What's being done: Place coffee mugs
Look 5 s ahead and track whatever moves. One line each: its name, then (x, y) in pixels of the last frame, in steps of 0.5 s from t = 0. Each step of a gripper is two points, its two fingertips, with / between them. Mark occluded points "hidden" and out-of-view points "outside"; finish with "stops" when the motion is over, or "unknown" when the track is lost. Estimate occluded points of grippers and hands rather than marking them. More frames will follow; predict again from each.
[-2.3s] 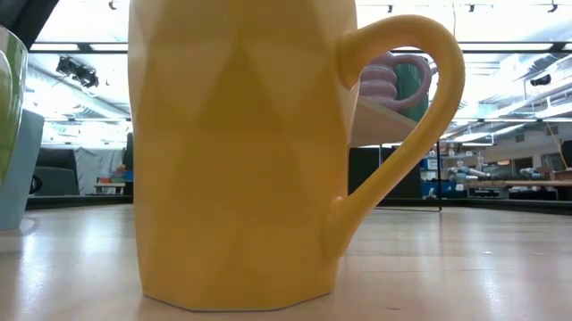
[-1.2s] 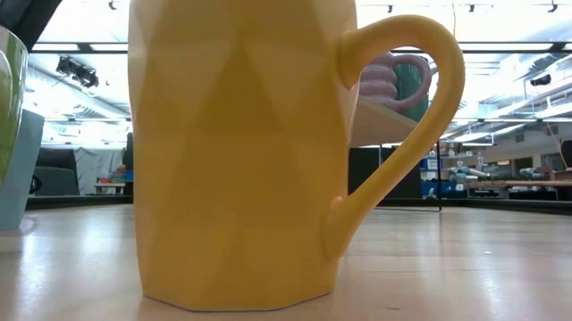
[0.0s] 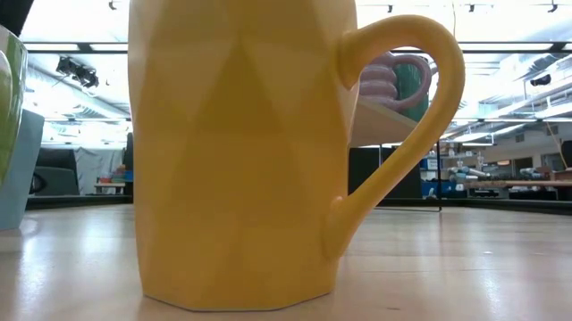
yellow faceted mug: (252, 144) (252, 144) (252, 144) (252, 144) (252, 144) (252, 144) (255, 144) (326, 135) (411, 98) (436, 41) (385, 33)
right gripper: outside outside outside outside outside outside outside (361, 20)/(362, 28) (429, 9)/(424, 18) outside outside

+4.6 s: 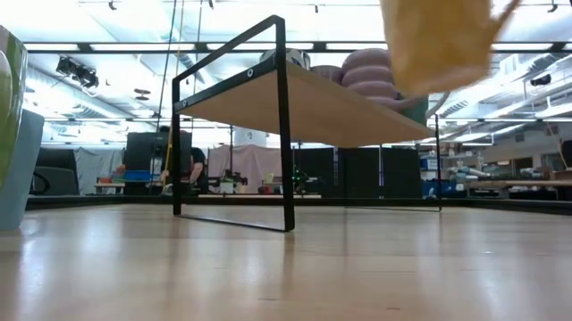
yellow faceted mug: (440, 34) (377, 33) (346, 42) (342, 58) (342, 64) stops
left gripper: outside outside outside outside outside outside outside (111, 21)/(100, 7) (42, 55)/(48, 56) (0, 98)/(13, 105) (1, 134)/(9, 138)
right gripper: outside (358, 4)/(357, 9) (348, 15)/(349, 19) (340, 35)/(343, 39) (337, 41)/(342, 45) (332, 35)/(342, 41) outside outside outside outside outside

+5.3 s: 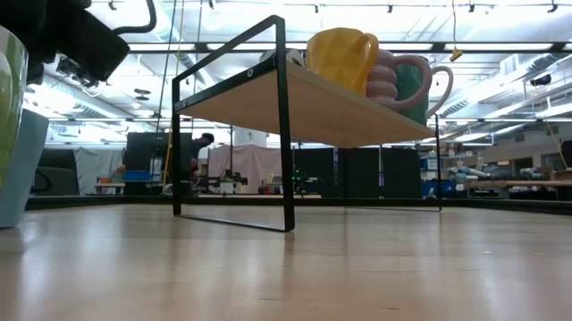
blue-grey faceted mug: (11, 167) (81, 69) (157, 66) (188, 54) (219, 42) (230, 45) (233, 50) (240, 52) stops
left gripper: (2, 137)/(9, 140) (86, 53)/(89, 55) (163, 52)/(165, 55) (197, 35)/(197, 39) (231, 18)/(230, 24) (244, 26)/(242, 31) (247, 33)/(244, 37) (249, 33)/(244, 37) (251, 24)/(240, 32) (250, 16)/(240, 23) (247, 33)/(241, 37)

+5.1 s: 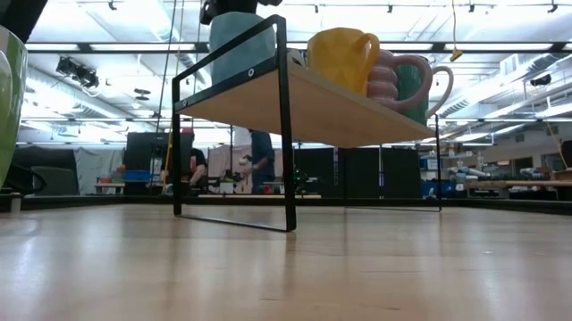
left gripper: (247, 37)/(241, 41) (243, 44)/(238, 47) (240, 51)/(234, 53) (236, 57)/(231, 59) (233, 49)/(227, 52) (230, 37)/(224, 40) outside outside outside outside outside

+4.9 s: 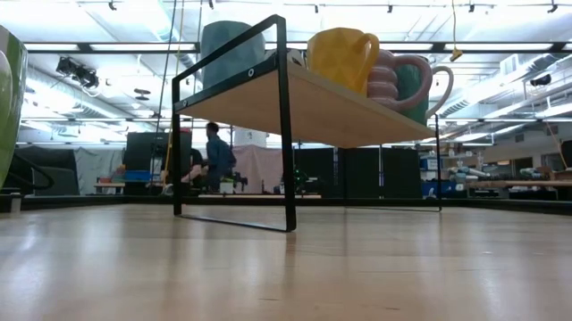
light green and white mug: (4, 116) (23, 113) (42, 110) (76, 91) hidden hidden hidden hidden hidden (292, 9) (285, 21)

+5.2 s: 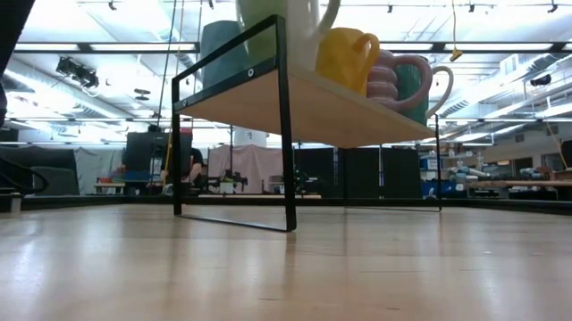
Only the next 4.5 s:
light green and white mug: (282, 25) (288, 29) (287, 31) (287, 31) (288, 31) (291, 34) (294, 36) stops

